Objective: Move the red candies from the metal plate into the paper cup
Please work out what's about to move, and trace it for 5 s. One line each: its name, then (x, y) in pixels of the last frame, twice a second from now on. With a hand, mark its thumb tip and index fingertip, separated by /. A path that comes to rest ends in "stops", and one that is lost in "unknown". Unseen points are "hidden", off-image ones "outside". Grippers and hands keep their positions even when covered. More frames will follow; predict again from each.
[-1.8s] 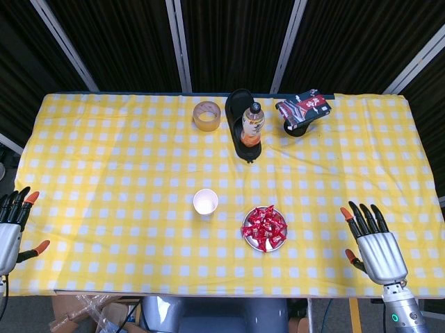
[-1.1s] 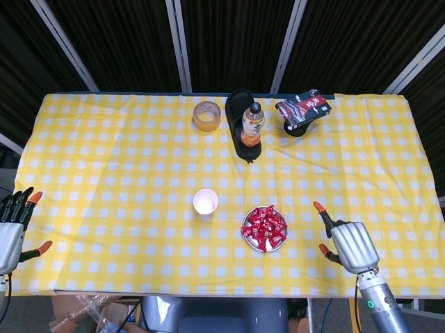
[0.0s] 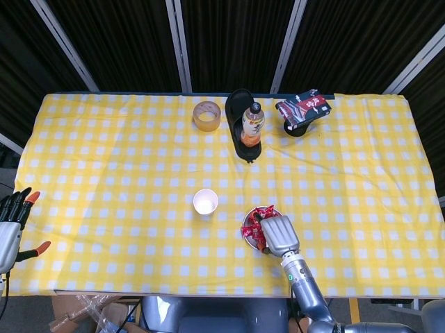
red wrapped candy: (259, 234) (258, 235) (256, 234) (253, 228) (233, 214) (212, 204) (204, 204) stops
right robot hand: (260, 243)/(256, 217) (257, 243)/(252, 222) (254, 239)/(252, 228) (252, 232)/(249, 224) (232, 219)/(229, 210) (212, 208)/(209, 200) (204, 208)/(198, 195) (218, 212)/(210, 192) (243, 222)/(235, 194) (261, 237)/(257, 212) (266, 240)/(264, 220)

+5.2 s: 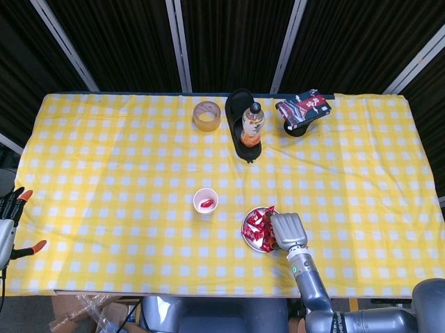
red wrapped candy: (266, 231) (265, 233) (263, 233) (253, 220) (232, 205) (207, 202) (201, 205) (201, 203) (202, 200) (204, 203) (204, 204)
right robot hand: (268, 239)/(265, 222) (268, 238)/(266, 226) (266, 238)/(264, 227) (255, 225)/(254, 214) (234, 209)/(232, 200) (210, 206)/(208, 197) (203, 208)/(201, 199) (203, 207)/(200, 198) (202, 206)/(197, 191) (205, 207)/(197, 182) (205, 206)/(195, 174)

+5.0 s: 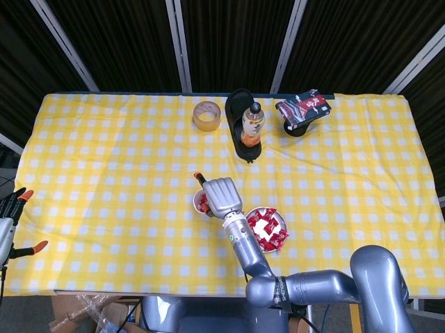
red wrapped candy: (268, 246) (268, 246) (268, 246) (268, 246) hidden hidden (266, 243) (268, 241) (268, 238) (266, 239) (261, 233)
right robot hand: (205, 206)/(195, 174) (199, 204)/(189, 171) (199, 203)/(188, 167) (216, 215)/(204, 176) (263, 241)/(252, 209) (261, 250)/(252, 222) (271, 249)/(264, 223) (273, 247)/(268, 229) (270, 244)/(268, 232) (268, 244)/(264, 234) (263, 237)/(259, 228)

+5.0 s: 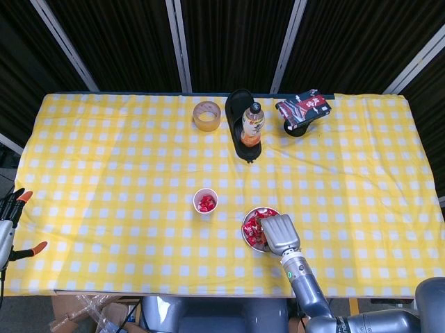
red wrapped candy: (261, 233) (234, 212) (210, 200) (204, 202) stops
right robot hand: (263, 237)/(259, 228) (237, 216)/(232, 207) (213, 204)/(209, 196) (207, 203)/(202, 190) (216, 209)/(209, 190) (247, 226)/(240, 200) (265, 234)/(261, 210) (273, 239)/(269, 218) (276, 239)/(273, 220) (277, 238)/(274, 223) (275, 236)/(273, 228)

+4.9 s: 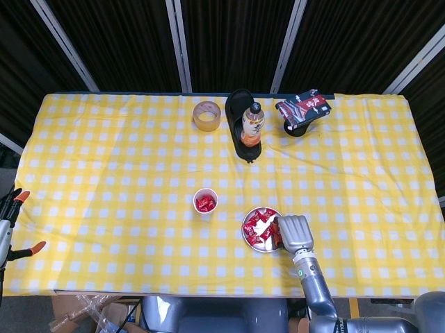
red wrapped candy: (276, 231) (272, 232) (261, 226) (242, 213) (218, 206) (208, 200) stops
right robot hand: (276, 236)/(274, 228) (272, 236)/(270, 229) (261, 230)/(259, 222) (241, 216)/(239, 209) (218, 209)/(216, 202) (208, 204)/(206, 197) (207, 205)/(201, 190) (227, 217)/(221, 196) (256, 229)/(252, 210) (271, 234)/(269, 218) (271, 234)/(269, 221)

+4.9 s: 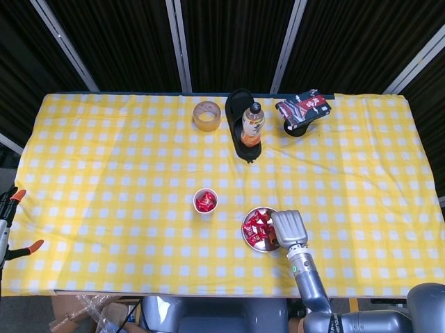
red wrapped candy: (269, 228) (269, 228) (270, 228) (263, 220) (243, 210) (223, 204) (210, 201) stops
right robot hand: (271, 234)/(269, 221) (272, 233)/(270, 222) (272, 233)/(270, 224) (265, 224)/(262, 215) (244, 214)/(242, 205) (225, 208)/(223, 200) (213, 205)/(210, 196) (211, 204)/(205, 191) (225, 209)/(219, 193) (248, 225)/(243, 207) (261, 239)/(257, 219)

